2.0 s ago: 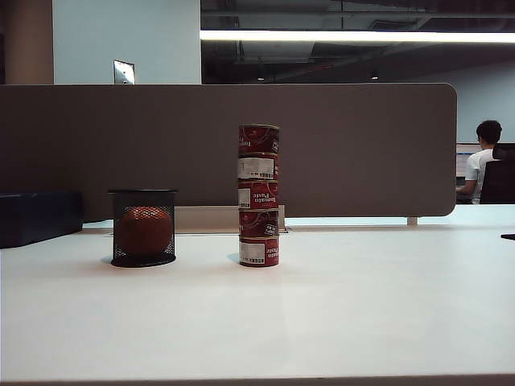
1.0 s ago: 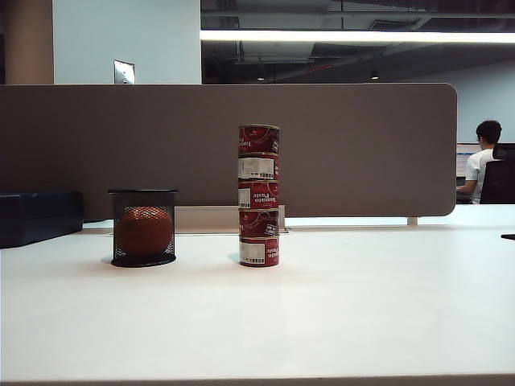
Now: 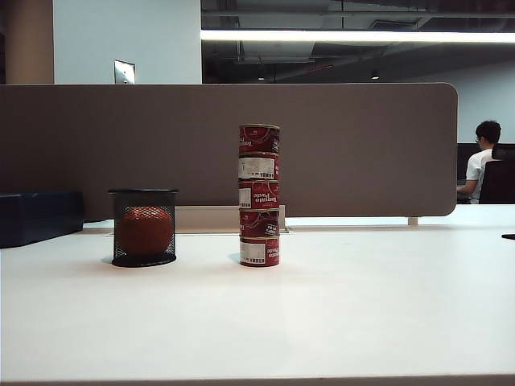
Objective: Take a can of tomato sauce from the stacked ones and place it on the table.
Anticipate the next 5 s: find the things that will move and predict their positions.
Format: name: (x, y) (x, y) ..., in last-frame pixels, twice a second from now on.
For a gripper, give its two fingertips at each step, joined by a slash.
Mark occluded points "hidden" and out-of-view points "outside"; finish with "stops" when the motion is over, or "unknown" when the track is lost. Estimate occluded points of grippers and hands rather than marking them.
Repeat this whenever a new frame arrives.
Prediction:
robot's right gripper: outside outside outside outside/(359, 4) (270, 21)/(313, 65) (250, 80)/(293, 115) (241, 102)/(284, 134) (232, 109)/(275, 140) (232, 122)/(275, 152) (227, 133)/(271, 163) (232, 138)/(268, 162)

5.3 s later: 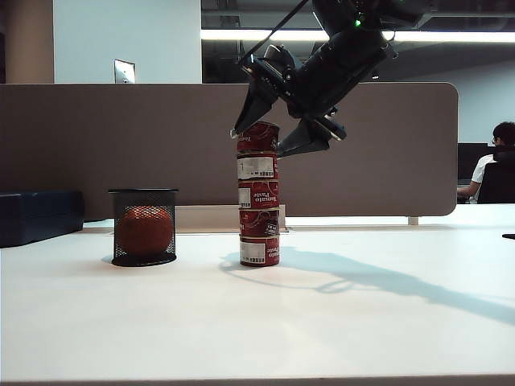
red tomato paste can: (258, 137) (258, 137) (259, 135) (260, 134) (259, 129) (258, 133) (257, 137) (258, 127) (268, 96) (308, 68) (360, 28)
robot's right gripper: (233, 137)/(265, 158) (233, 137)/(265, 158) (233, 136)/(265, 158) (235, 130)/(267, 152) (235, 126)/(267, 148) (234, 126)/(265, 148) (237, 127)/(267, 148) (241, 120)/(268, 138) (248, 93)/(274, 112) (284, 47)/(312, 67) (331, 12)/(362, 30)

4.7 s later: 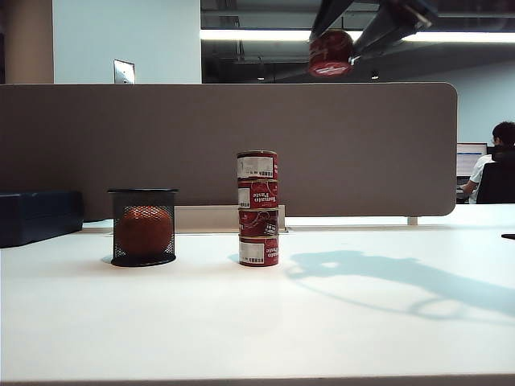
red tomato paste can: (331, 54) (386, 4) hidden (493, 30) (496, 96) (506, 161) (513, 225) (513, 261) (513, 277) stops
robot's right gripper: (312, 38)/(342, 55) outside outside outside (474, 76)/outside (497, 172)/outside (505, 200)/outside (502, 238)/outside (500, 257)/outside (489, 261)/outside (485, 229)/outside

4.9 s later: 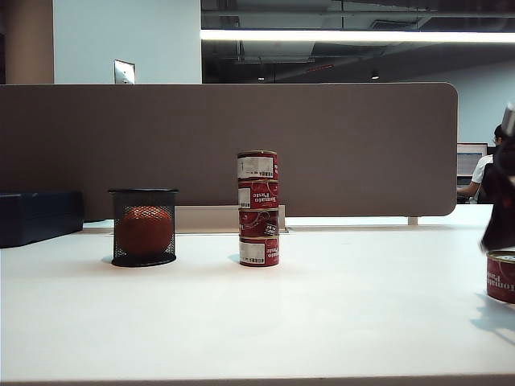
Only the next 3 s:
robot's right gripper: (486, 247)/outside outside outside outside outside outside outside

